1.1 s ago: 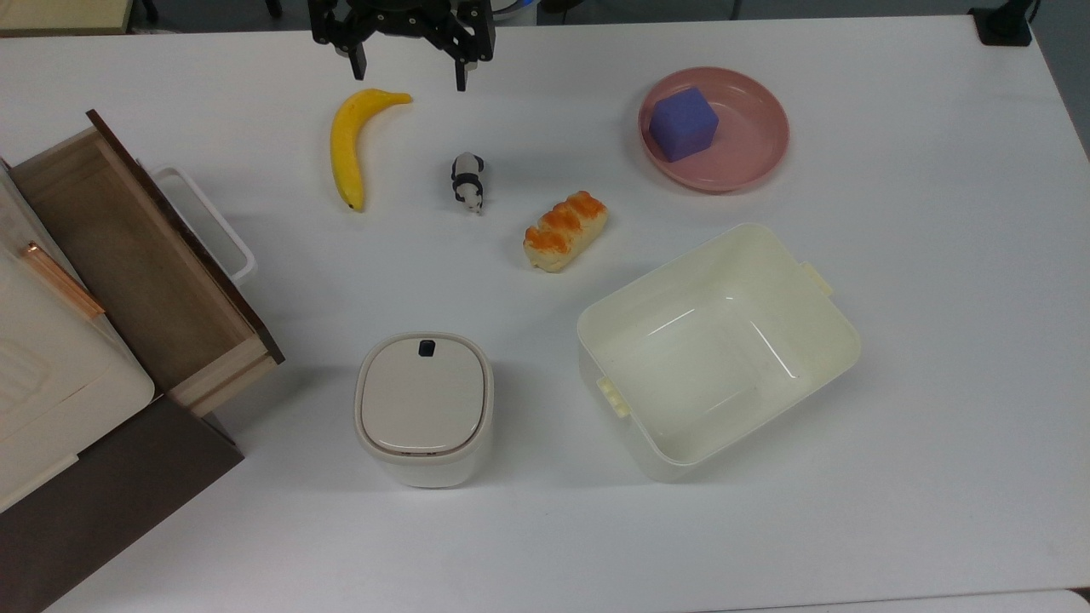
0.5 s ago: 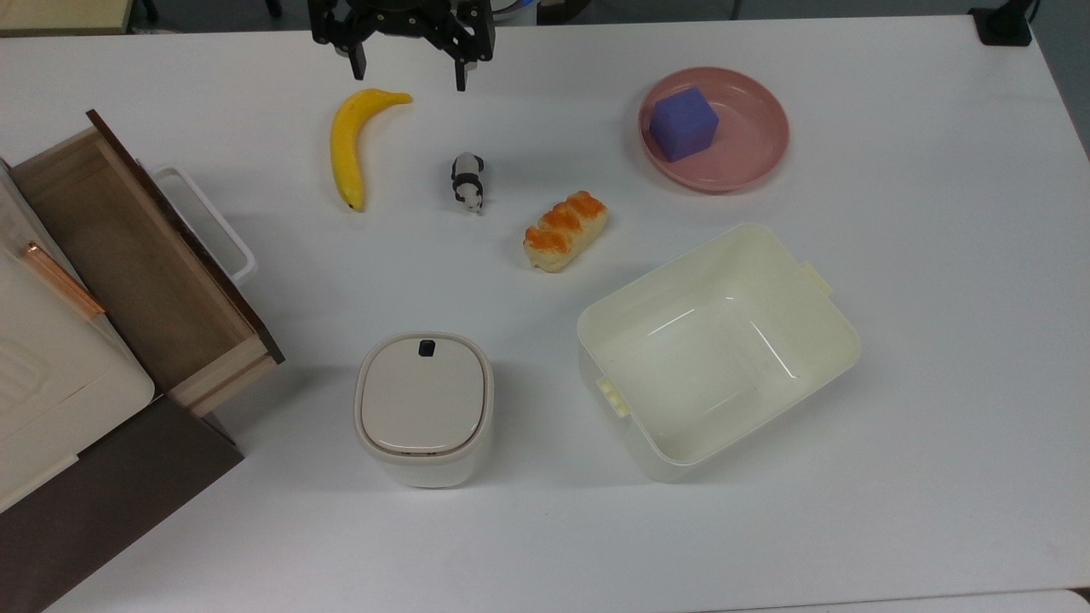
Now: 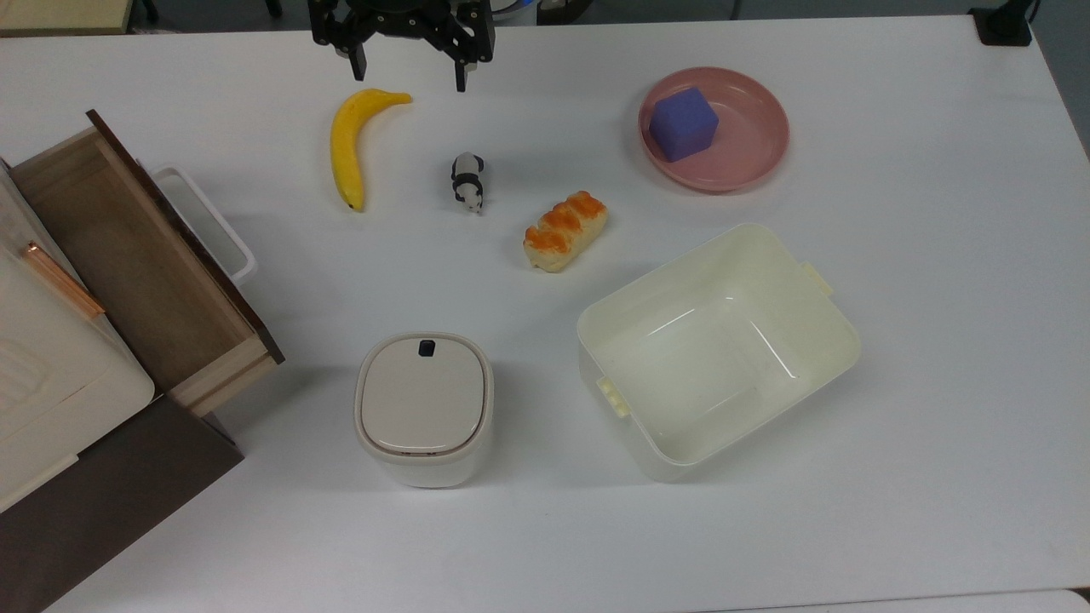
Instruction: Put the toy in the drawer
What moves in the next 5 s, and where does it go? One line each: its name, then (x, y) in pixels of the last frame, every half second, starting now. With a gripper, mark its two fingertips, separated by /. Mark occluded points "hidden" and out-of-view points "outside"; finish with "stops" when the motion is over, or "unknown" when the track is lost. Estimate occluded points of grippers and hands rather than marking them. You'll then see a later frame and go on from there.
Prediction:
black and white panda toy: (468, 180) (468, 180) (468, 180) (468, 180) (467, 179) (450, 161) (390, 154) (268, 181) (155, 229) (138, 274) (138, 274)
gripper: (365, 73)/(457, 82) (384, 96)/(468, 100) (424, 138)/(497, 138) (440, 172)/(495, 171) (454, 181)/(481, 181) (436, 159)/(467, 160) (388, 146)/(423, 147) (257, 196)/(296, 192) (103, 225)/(146, 218) (84, 236)/(187, 223) (239, 230)/(335, 224)

